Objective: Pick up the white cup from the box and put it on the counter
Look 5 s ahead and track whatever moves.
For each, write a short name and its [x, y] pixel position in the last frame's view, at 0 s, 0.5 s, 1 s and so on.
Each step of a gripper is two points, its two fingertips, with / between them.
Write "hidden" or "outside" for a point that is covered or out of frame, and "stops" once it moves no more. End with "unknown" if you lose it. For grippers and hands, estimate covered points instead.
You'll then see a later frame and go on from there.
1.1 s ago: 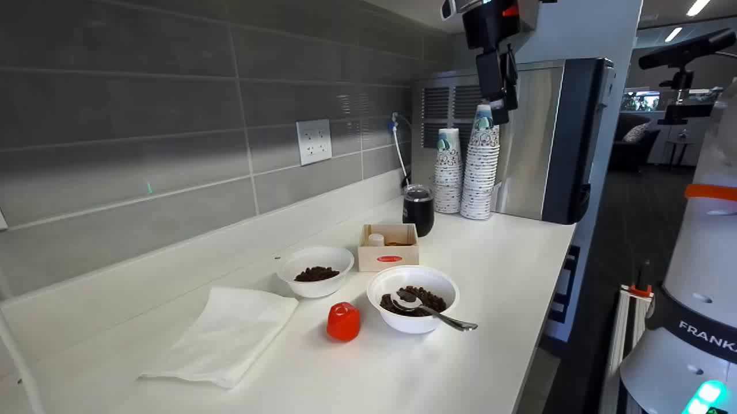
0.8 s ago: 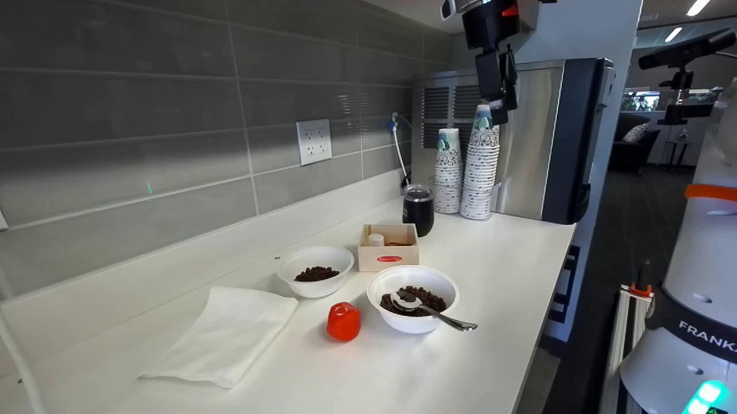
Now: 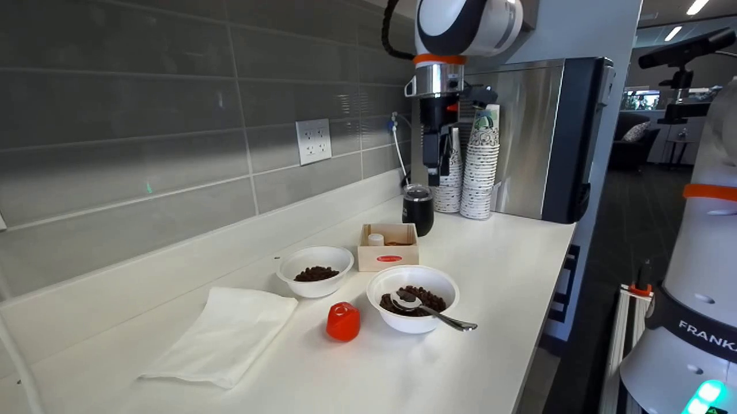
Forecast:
gripper: [444, 176]/[435, 186] [411, 205]/[404, 217] [392, 218]/[385, 232] [385, 224]/[377, 239] [381, 224]/[373, 238] [380, 221]/[368, 237] [387, 232]/[377, 246] [389, 230]/[378, 244] [385, 229]/[373, 243] [380, 229]/[367, 244] [375, 235]/[368, 244]

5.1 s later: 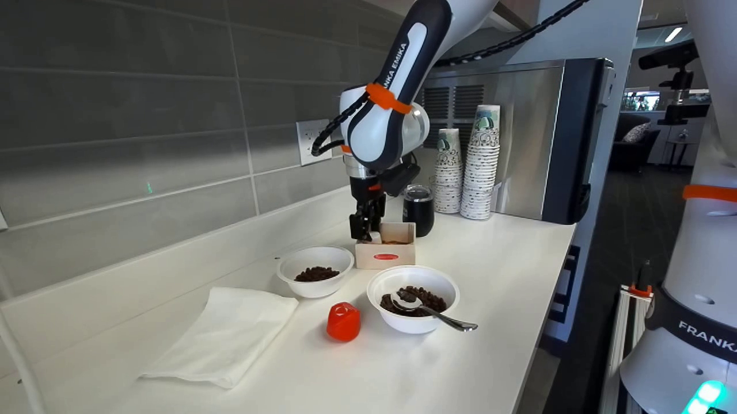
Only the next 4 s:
small white cup: [373, 241] [374, 239] [381, 235] [391, 229] [412, 215] [441, 223] [443, 233] [443, 244] [442, 253]
gripper: [375, 235]/[368, 244] [372, 230]/[365, 238] [380, 225]/[373, 234] [392, 218]/[385, 226] [415, 204]/[406, 212] [445, 210]/[436, 216] [448, 232]/[439, 238] [445, 239]/[432, 249] [443, 228]/[425, 242]

